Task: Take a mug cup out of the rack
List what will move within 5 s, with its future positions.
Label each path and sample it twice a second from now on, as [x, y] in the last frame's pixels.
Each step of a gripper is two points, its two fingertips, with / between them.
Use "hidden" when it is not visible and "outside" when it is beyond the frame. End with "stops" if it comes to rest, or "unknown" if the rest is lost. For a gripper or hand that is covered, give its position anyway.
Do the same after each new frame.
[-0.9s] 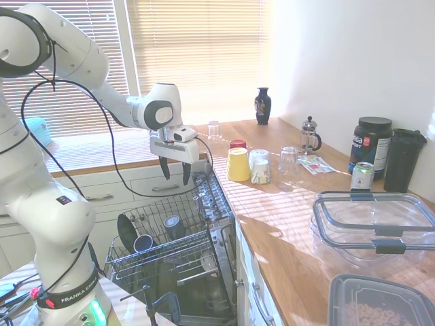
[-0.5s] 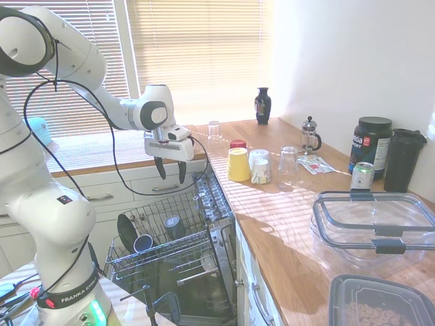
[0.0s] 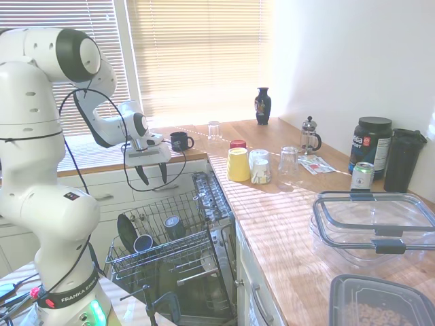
gray-blue mug: [175, 228] [175, 228] [175, 228] [175, 228] [175, 228] [175, 228] [175, 228] [175, 227] [175, 226] [175, 225] [175, 218]
gripper: [166, 181]/[150, 183] [167, 205]/[151, 208] [175, 220]/[158, 224] [180, 222]/[164, 226] [183, 225]/[166, 230] [185, 230]/[169, 234] [186, 231]/[170, 236] [186, 234]/[171, 238] [183, 236]/[174, 238] [178, 236]/[177, 236] [177, 230]/[176, 230]

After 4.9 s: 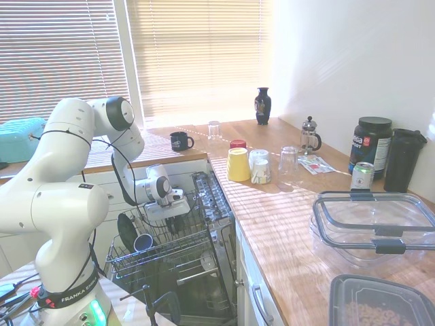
gray-blue mug: [175, 221] [175, 206] [175, 199] [180, 187] [184, 175] [193, 167] [204, 160] [210, 154] [215, 156] [219, 158] [220, 158]
gripper: [178, 232]/[177, 232] [177, 217]/[176, 217] [179, 210]/[178, 210] [177, 199]/[176, 200] [182, 183]/[181, 183] [195, 180]/[195, 180] [204, 169]/[204, 170] [210, 164]/[210, 164] [217, 167]/[217, 167] [221, 168]/[220, 168] [223, 169]/[222, 169]

